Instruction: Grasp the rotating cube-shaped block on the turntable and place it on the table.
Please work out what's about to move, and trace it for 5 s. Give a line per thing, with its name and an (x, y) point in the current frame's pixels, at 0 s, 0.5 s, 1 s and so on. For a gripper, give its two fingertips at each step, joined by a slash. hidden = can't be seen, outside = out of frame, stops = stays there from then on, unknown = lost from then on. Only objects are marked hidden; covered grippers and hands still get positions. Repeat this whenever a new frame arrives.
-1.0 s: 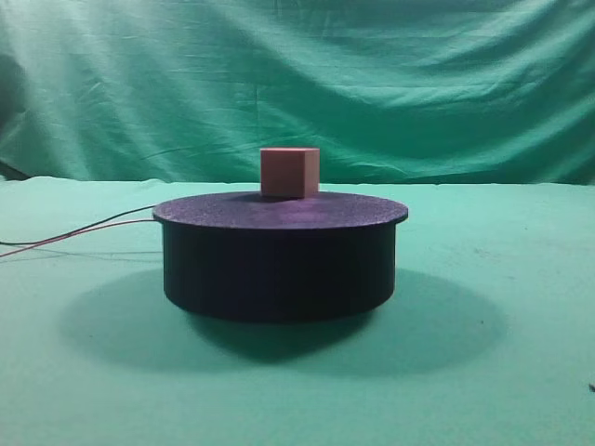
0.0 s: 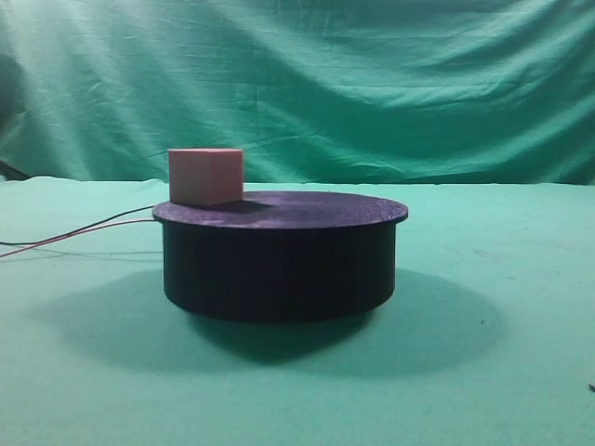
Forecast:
red cube block: (205, 177) (199, 181) (252, 185) (305, 188) (357, 184) (362, 178) (354, 169) (433, 116) (512, 62) hidden hidden
black robot gripper: outside outside outside outside (483, 49)/(523, 63) (338, 120)/(424, 130) (333, 184)/(419, 183) (419, 127)/(479, 129) (505, 70)/(539, 75) outside outside

